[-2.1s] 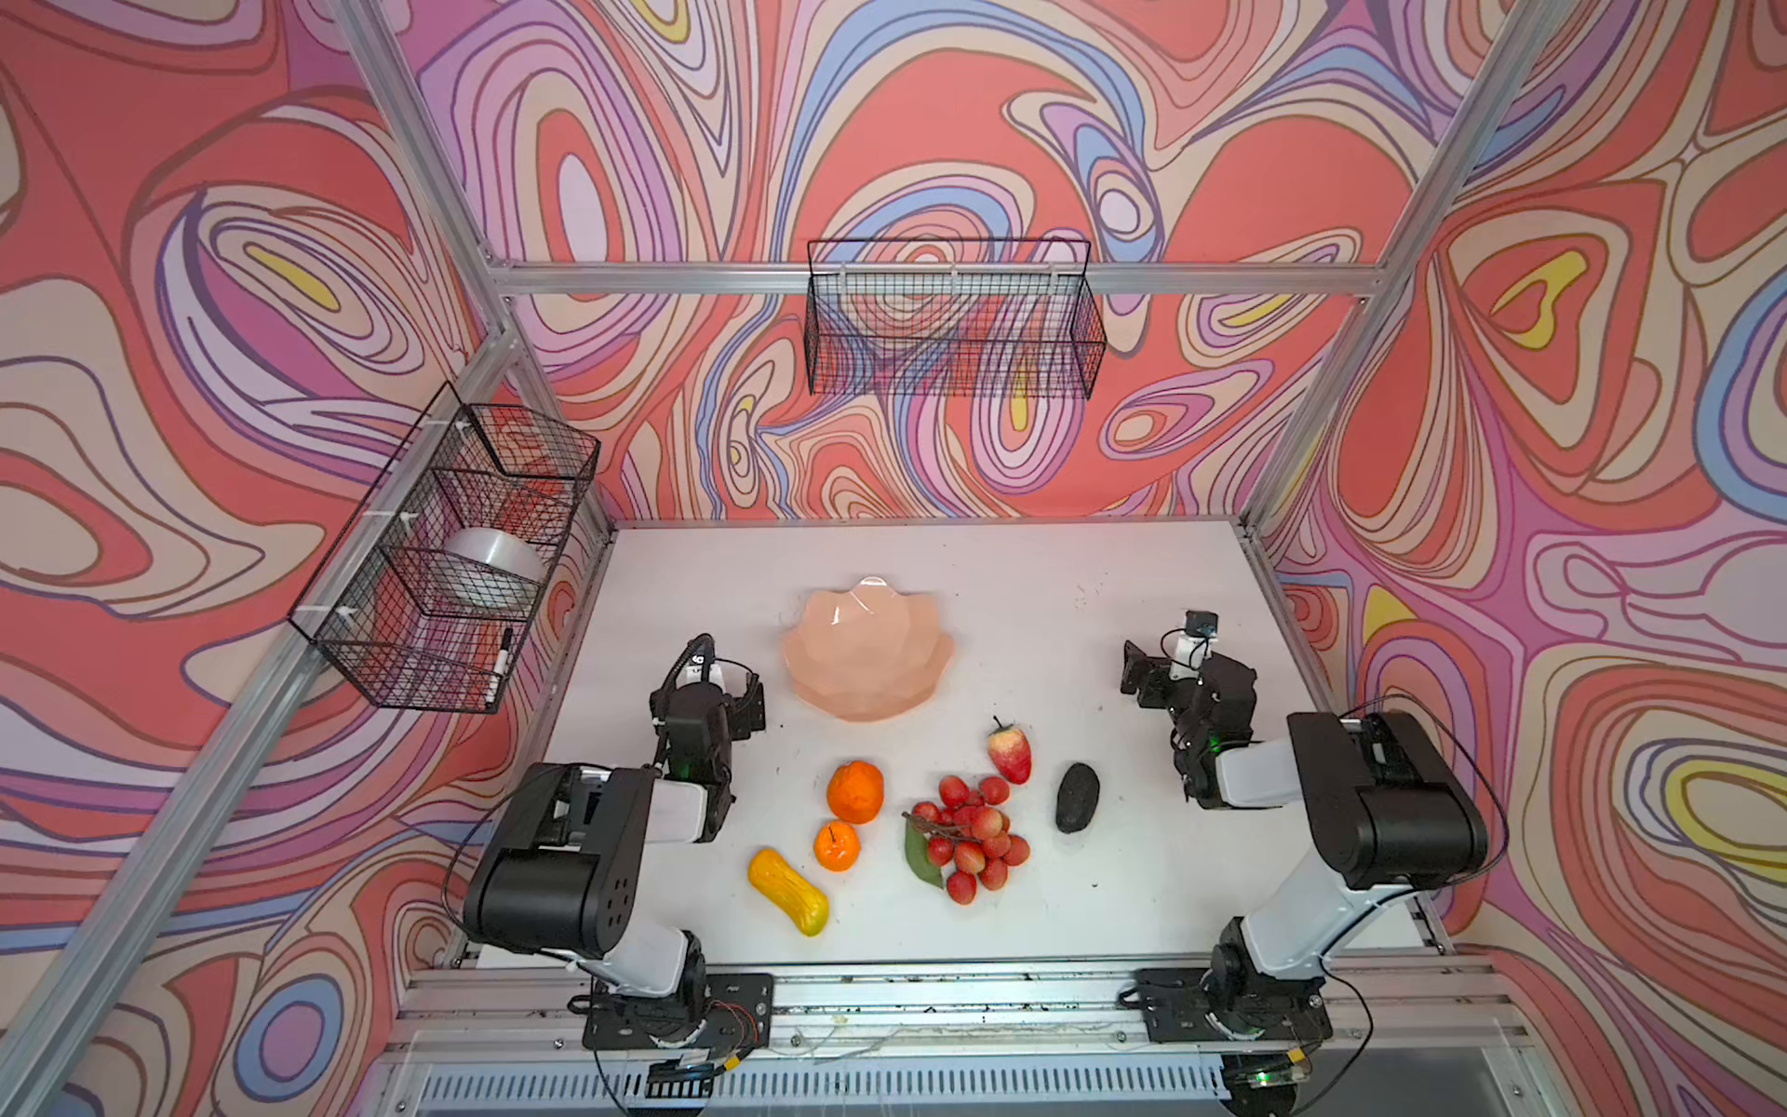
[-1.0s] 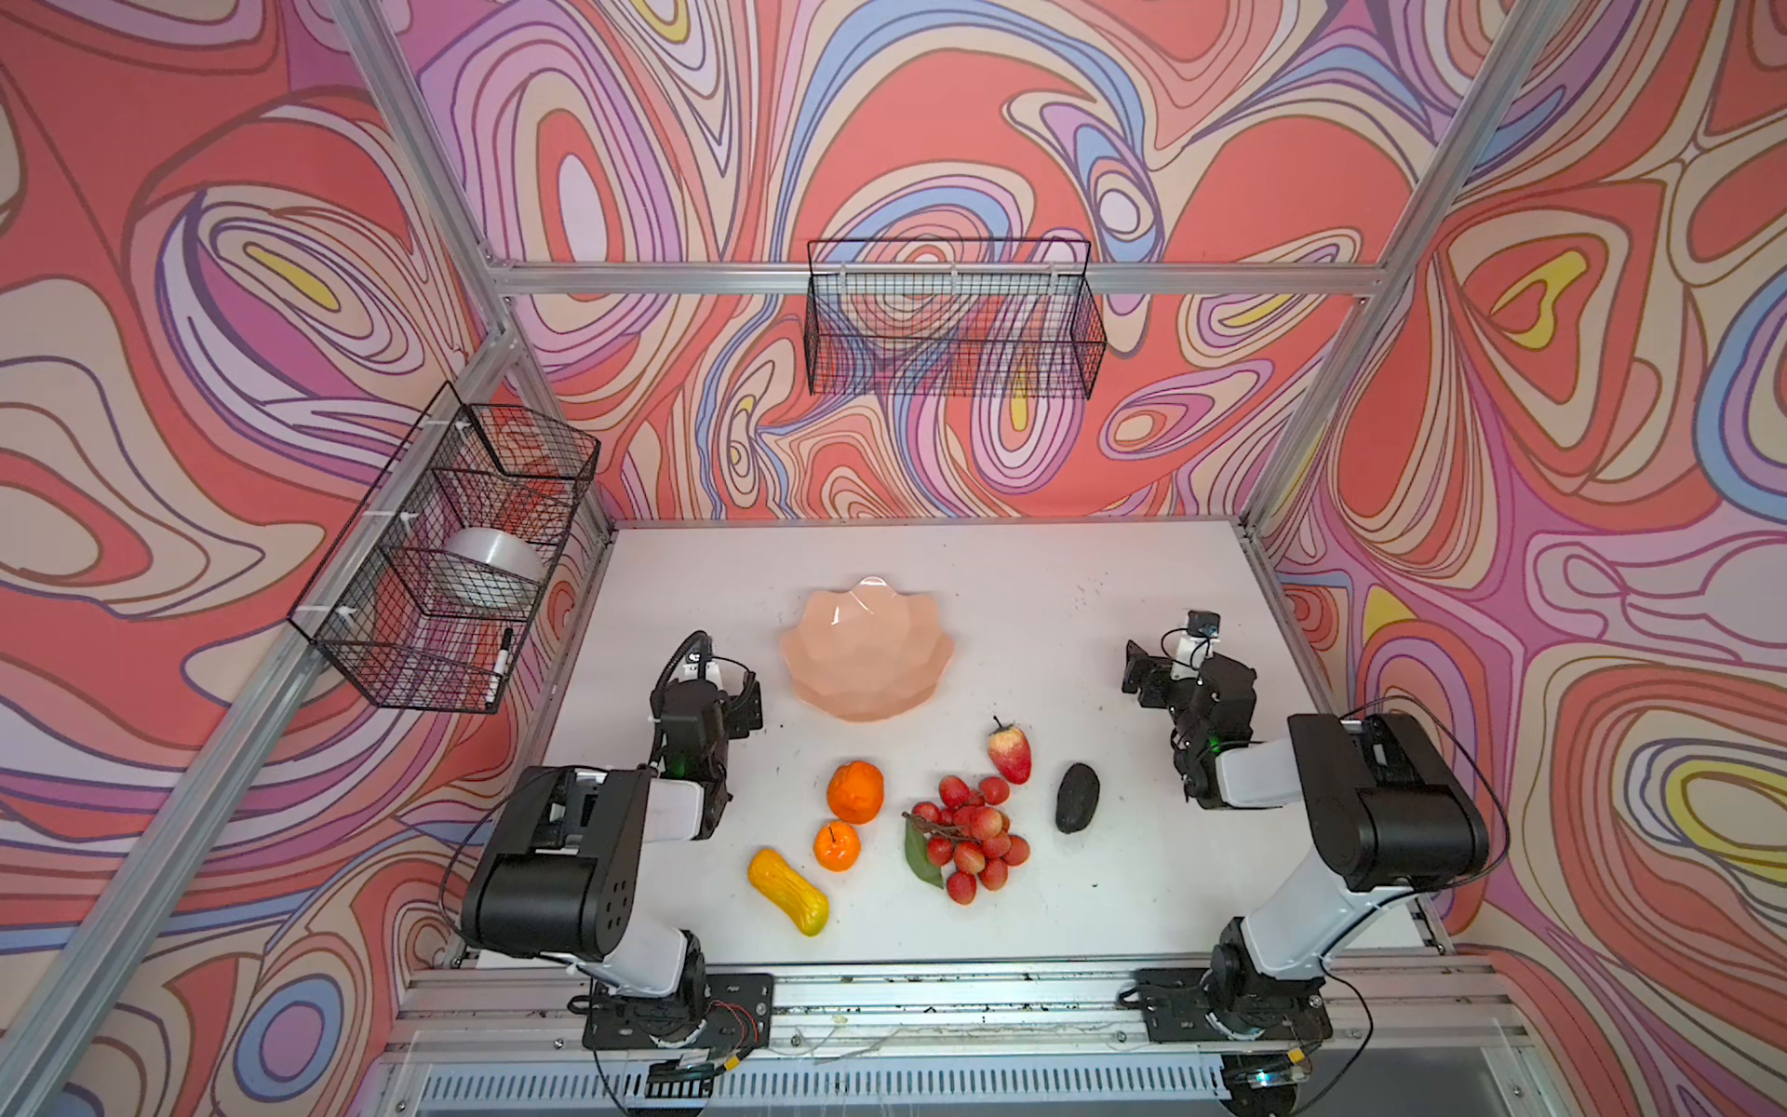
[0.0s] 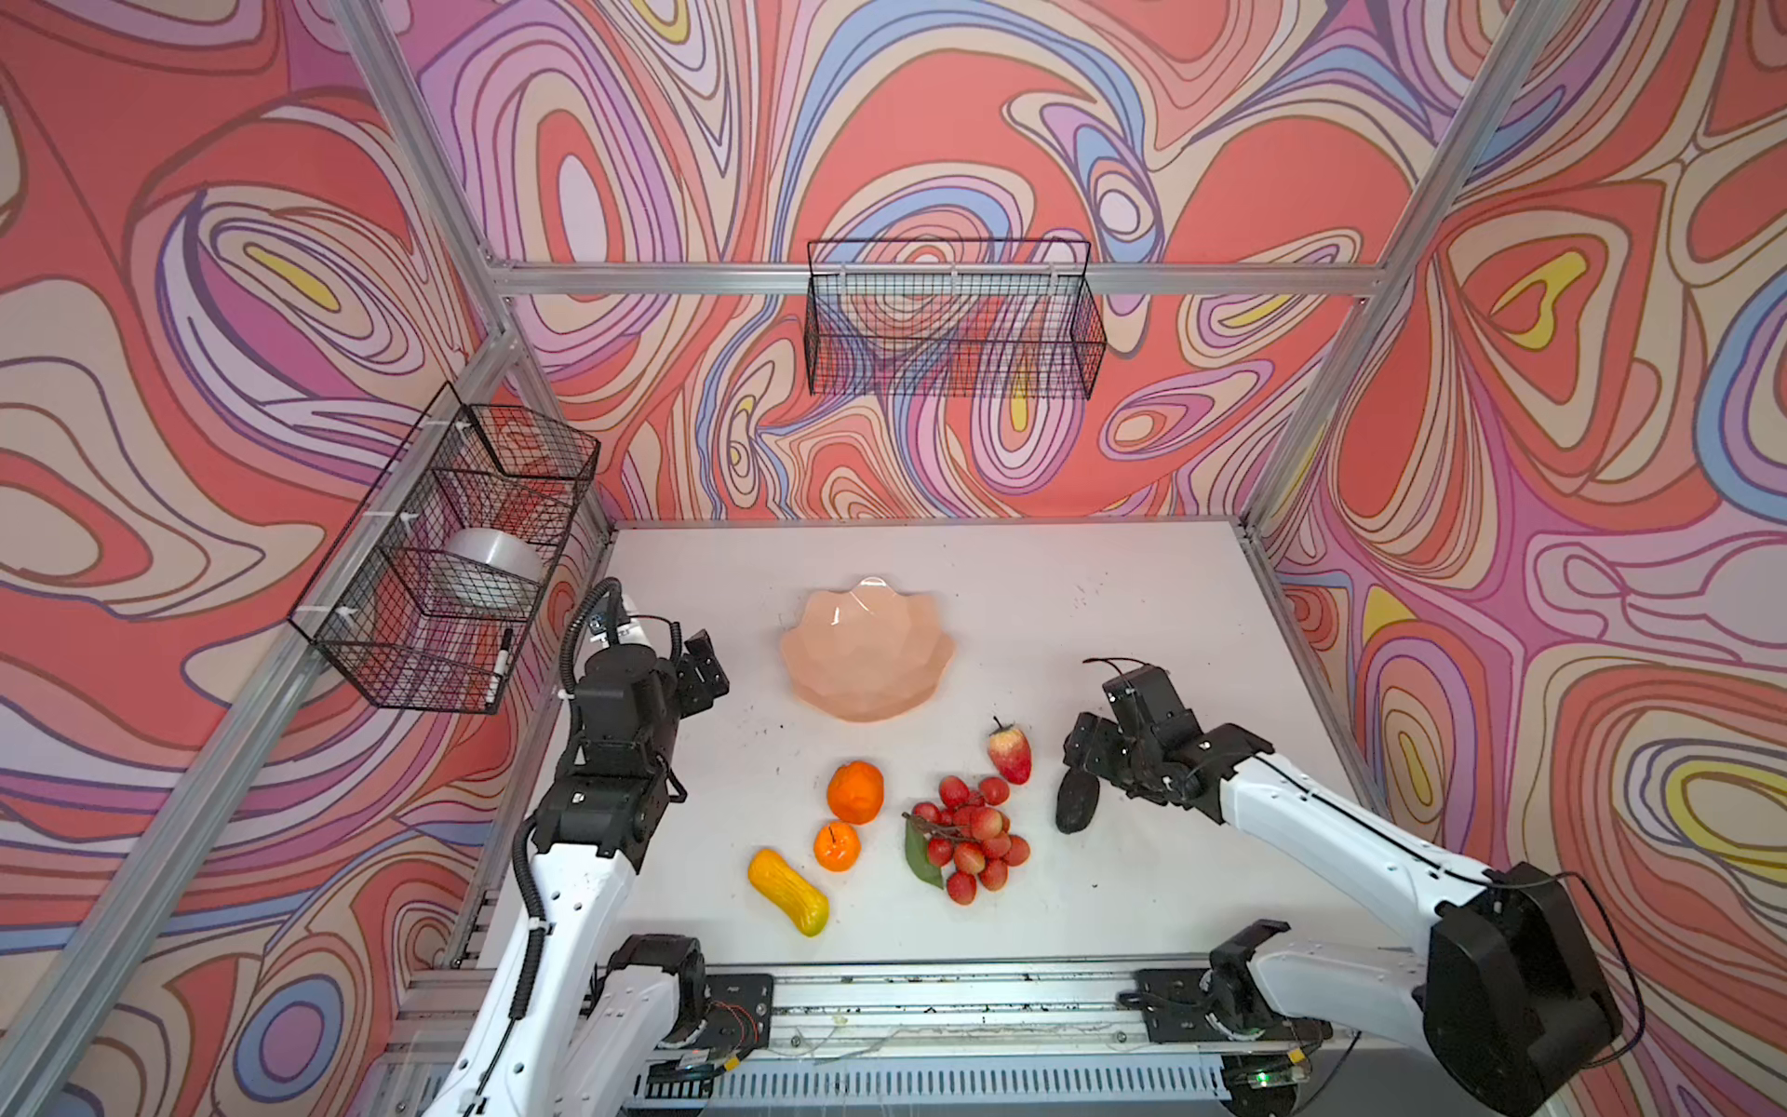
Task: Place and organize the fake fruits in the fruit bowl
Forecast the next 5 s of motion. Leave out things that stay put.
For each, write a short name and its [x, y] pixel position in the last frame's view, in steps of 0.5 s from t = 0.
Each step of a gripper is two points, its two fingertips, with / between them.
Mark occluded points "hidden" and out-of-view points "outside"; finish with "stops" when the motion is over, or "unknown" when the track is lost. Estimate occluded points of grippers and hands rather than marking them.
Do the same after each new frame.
dark avocado: [1078, 796] [1086, 815] [1047, 729] [902, 620] [873, 654] stops
long yellow fruit: [787, 891] [787, 891] [787, 891] [787, 891] [787, 891] [787, 891] [787, 891] [799, 913] [811, 819] [825, 701] [828, 663]
robot's left gripper: [634, 660]/[704, 635] [640, 663]/[710, 638] [639, 672]/[709, 645] [660, 721]/[724, 689] [689, 779]/[745, 744] [717, 814]/[767, 779] [746, 880]/[798, 850] [759, 906]/[809, 878] [767, 872]/[792, 859] [793, 670]/[819, 664] [815, 632]/[838, 628]
robot's right gripper: [1066, 744]/[1124, 768] [1073, 789]/[1114, 810] [1034, 700]/[1061, 709] [885, 604]/[911, 604] [857, 646]/[881, 643] [846, 637]/[893, 630] [907, 544]/[973, 539] [949, 592]/[1017, 585] [953, 593]/[1021, 587] [969, 626]/[1036, 624] [1025, 678]/[1092, 686]

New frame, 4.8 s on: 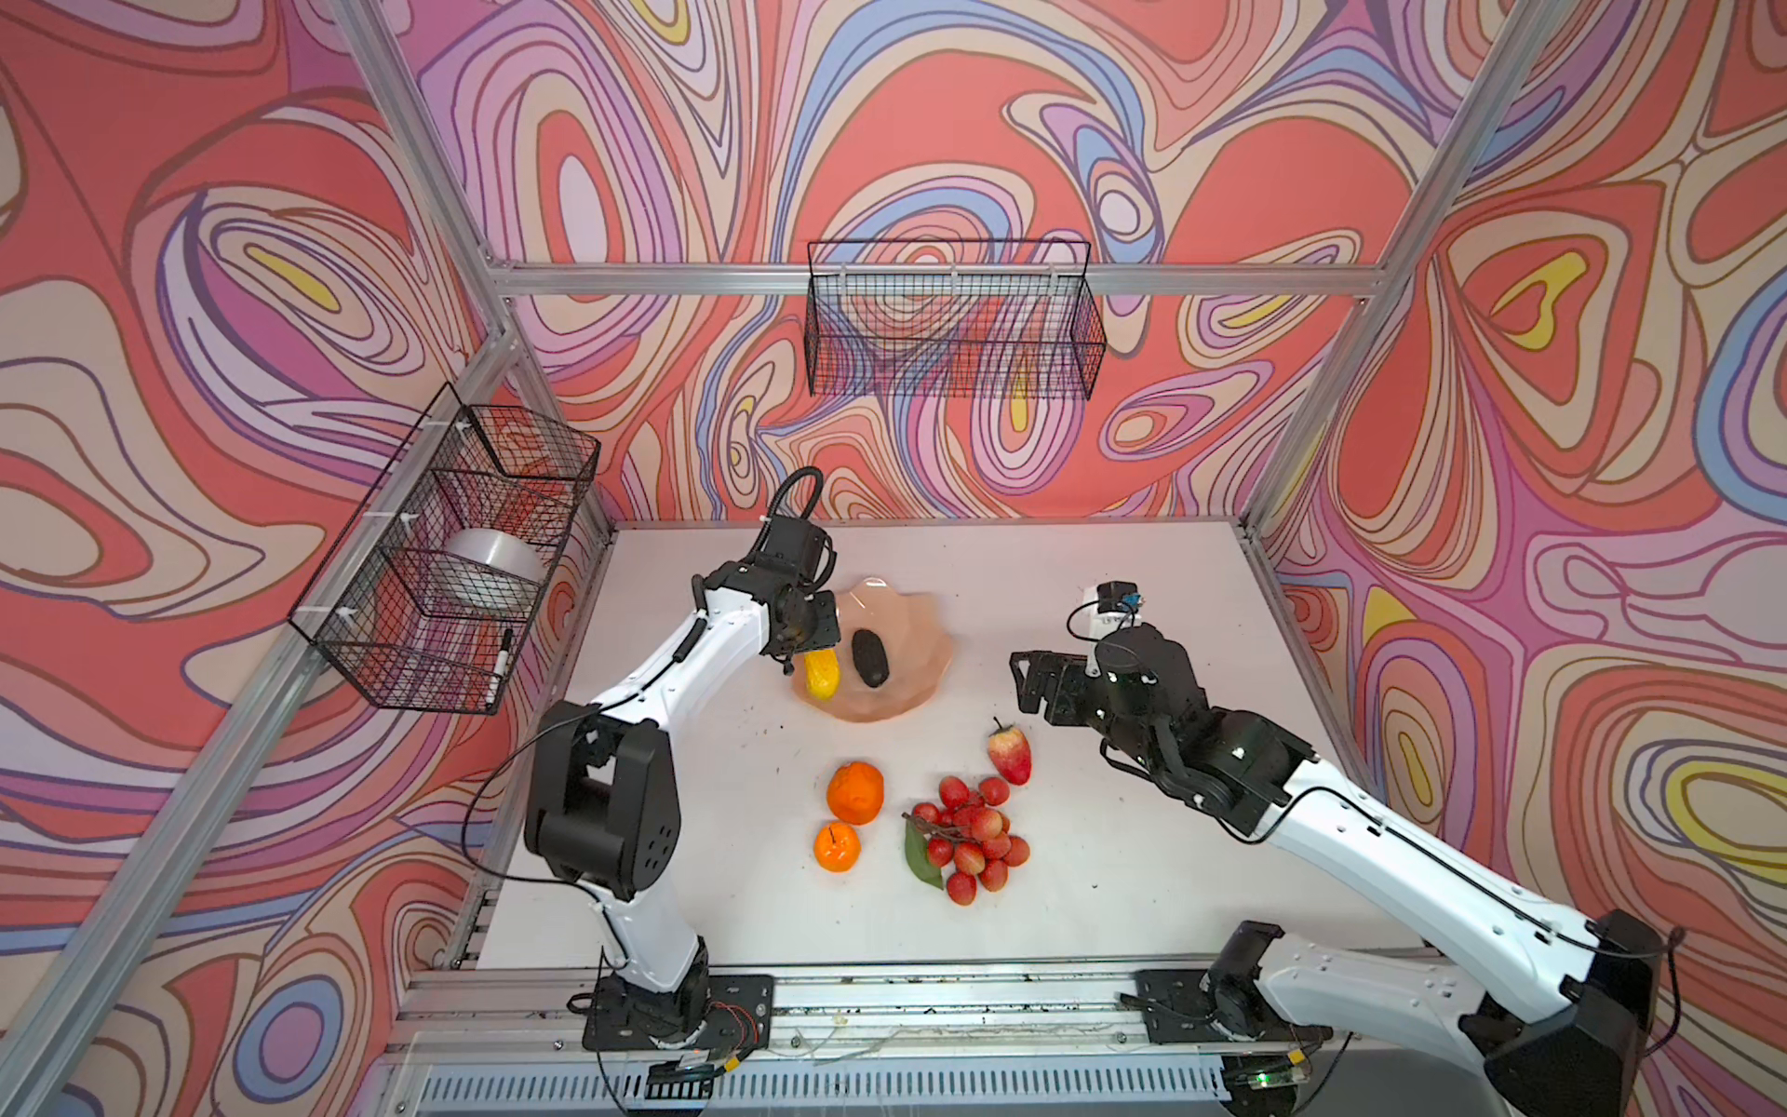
red and yellow fruit: [1008, 751] [1008, 751] [1008, 751] [1010, 751] [1022, 749] [1003, 691] [949, 667] [911, 653] stops
small orange: [835, 843] [835, 843] [835, 843] [835, 843] [835, 843] [835, 843] [835, 843] [835, 843] [835, 843] [830, 838] [793, 760]
robot's left gripper: [805, 635]/[829, 630] [822, 640]/[848, 636] [808, 606]/[858, 595] [721, 687]/[787, 672] [726, 742]/[789, 723] [733, 752]/[794, 735] [759, 780]/[814, 763] [796, 829]/[849, 818] [813, 842]/[868, 836] [811, 849]/[854, 846] [775, 767]/[807, 763]
robot's right gripper: [1013, 657]/[1080, 661] [1024, 695]/[1090, 704] [993, 723]/[1056, 726] [981, 720]/[1035, 724] [991, 740]/[1025, 745] [968, 637]/[1001, 640] [891, 638]/[921, 637] [883, 636]/[921, 636] [917, 603]/[961, 607] [953, 606]/[1008, 613] [965, 613]/[1020, 622]

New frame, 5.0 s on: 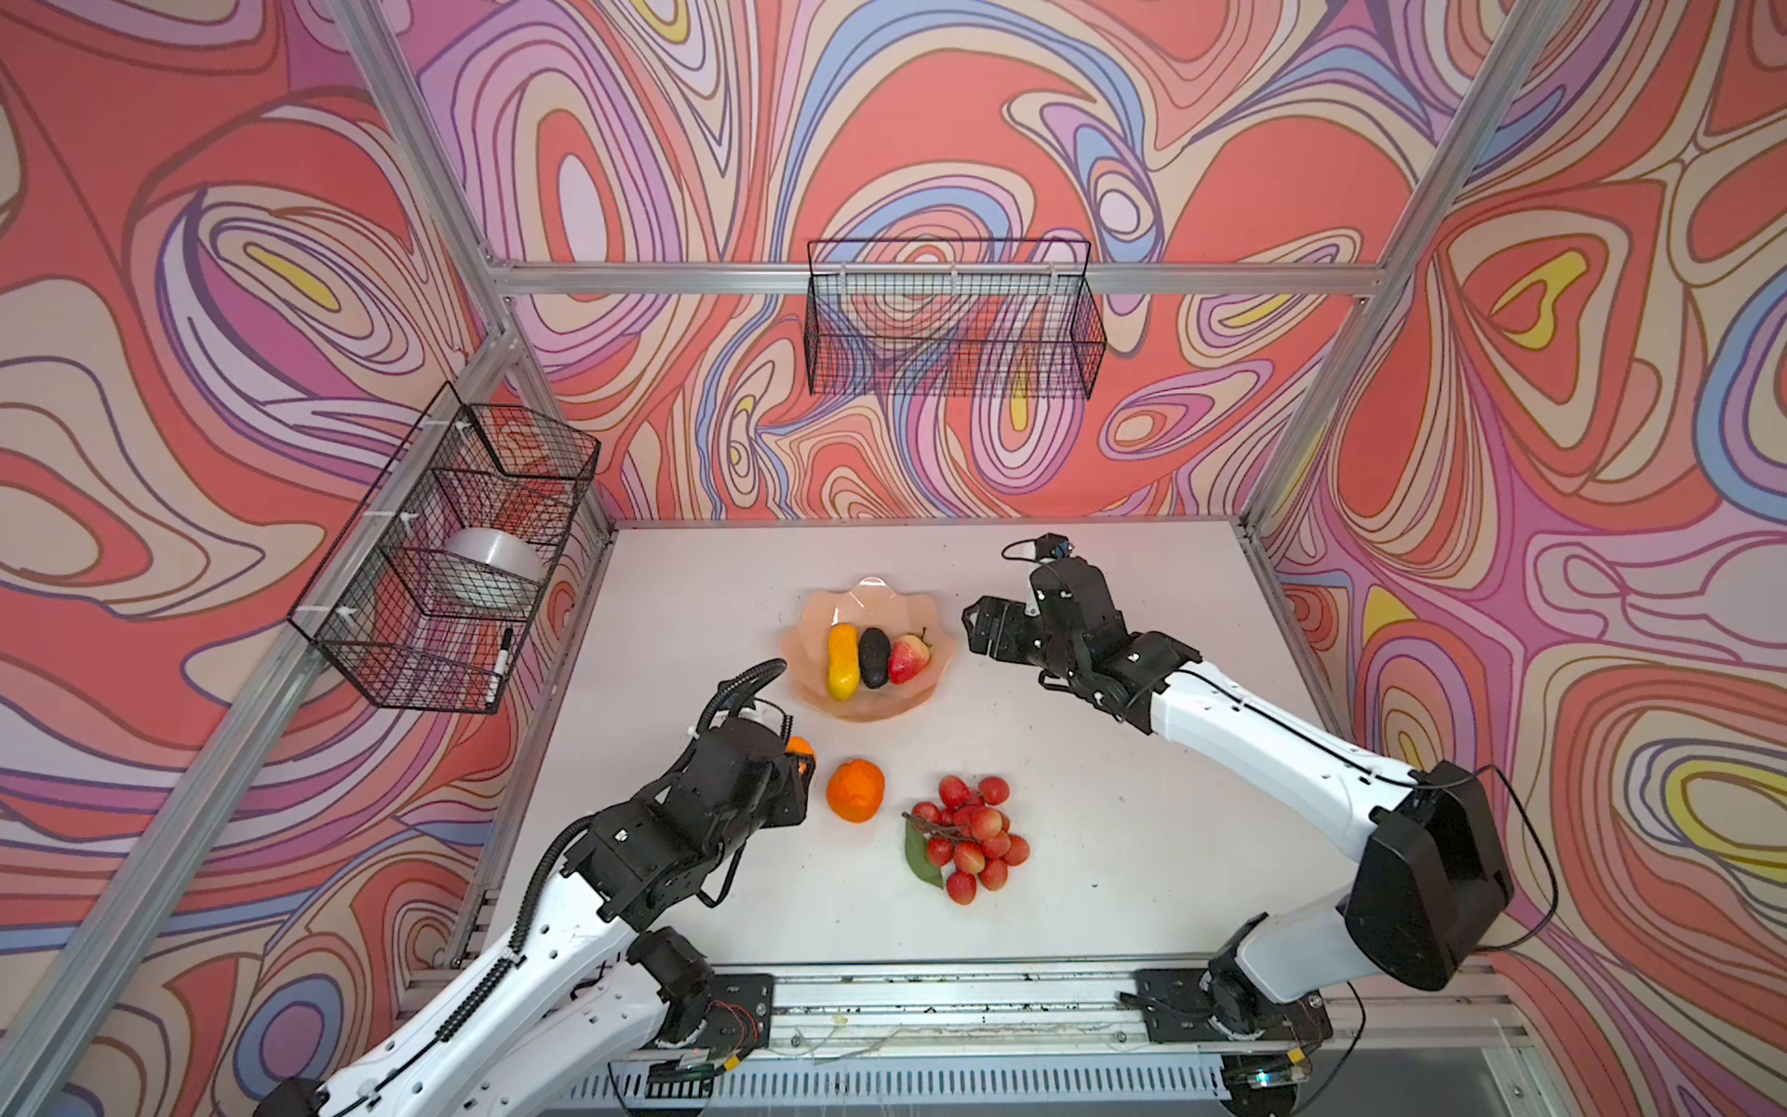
small orange: [793, 760] hidden [815, 659] stops
large orange: [854, 790] [854, 790] [854, 790] [854, 790] [854, 790] [854, 790] [862, 793] [860, 777] [865, 718] [871, 687] [871, 687]
robot's left gripper: [775, 768]/[807, 764] [794, 655]/[823, 651] [807, 646]/[834, 643] [794, 658]/[836, 652] [729, 604]/[791, 590] [642, 739]/[711, 711] [642, 743]/[712, 715] [646, 743]/[715, 716] [655, 743]/[723, 717] [660, 744]/[727, 719] [686, 754]/[748, 730]
robot's right gripper: [964, 613]/[1020, 622] [1001, 635]/[1059, 645] [1020, 645]/[1080, 656] [1018, 647]/[1077, 658] [940, 674]/[995, 674] [845, 759]/[897, 742] [831, 797]/[881, 775] [831, 788]/[867, 773] [843, 658]/[879, 648] [844, 688]/[877, 678] [851, 673]/[897, 661]

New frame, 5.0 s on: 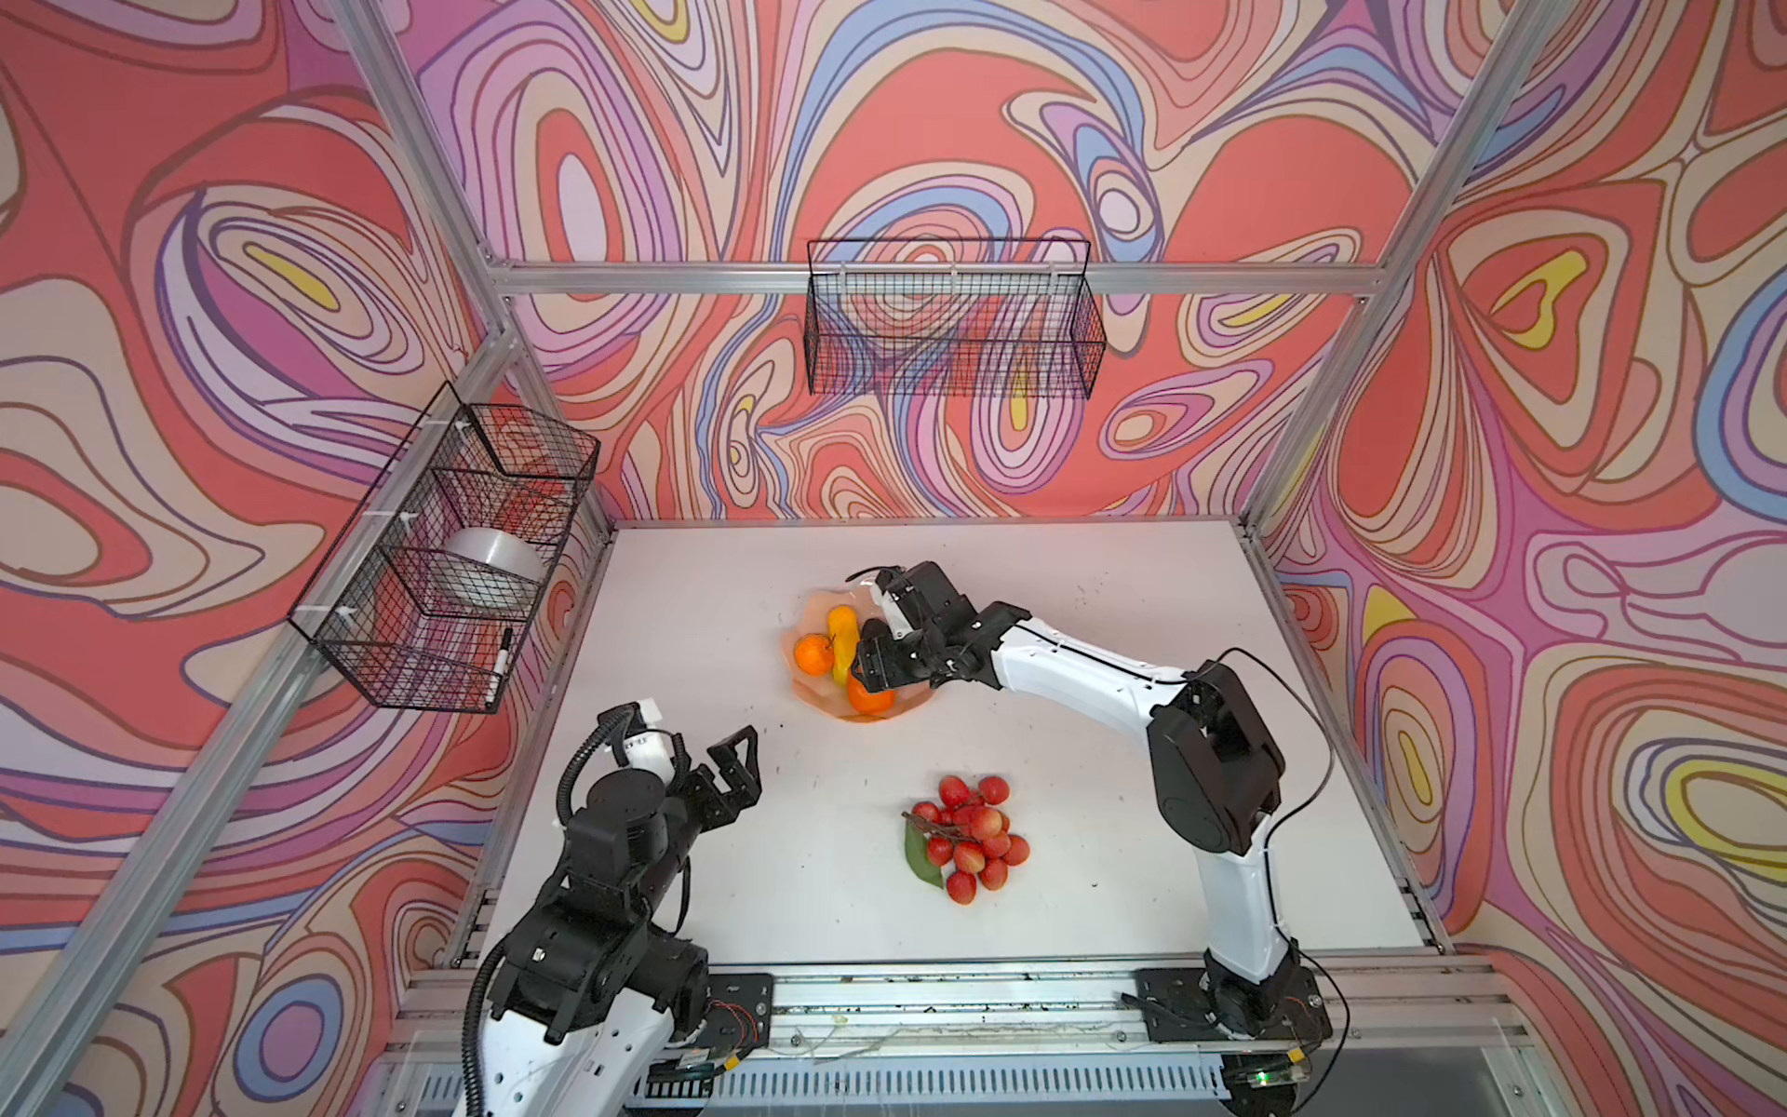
red grape bunch with leaf: [966, 835] [966, 835] [963, 834] [943, 826] [924, 765] [912, 658] stops
robot's left gripper: [690, 754]/[751, 731] [746, 768]/[799, 750] [763, 762]/[813, 751] [762, 761]/[811, 752] [771, 755]/[820, 750] [775, 746]/[823, 743] [779, 737]/[826, 734] [777, 724]/[825, 722] [770, 700]/[823, 699] [698, 684]/[769, 666] [658, 700]/[729, 687]
robot's right gripper: [853, 670]/[899, 658] [898, 739]/[937, 710] [897, 823]/[926, 795] [911, 801]/[913, 799] [901, 690]/[903, 689] [883, 586]/[885, 585] [887, 586]/[889, 585] [842, 611]/[893, 592] [924, 535]/[987, 523] [1121, 659]/[1192, 669] [1131, 657]/[1198, 664]

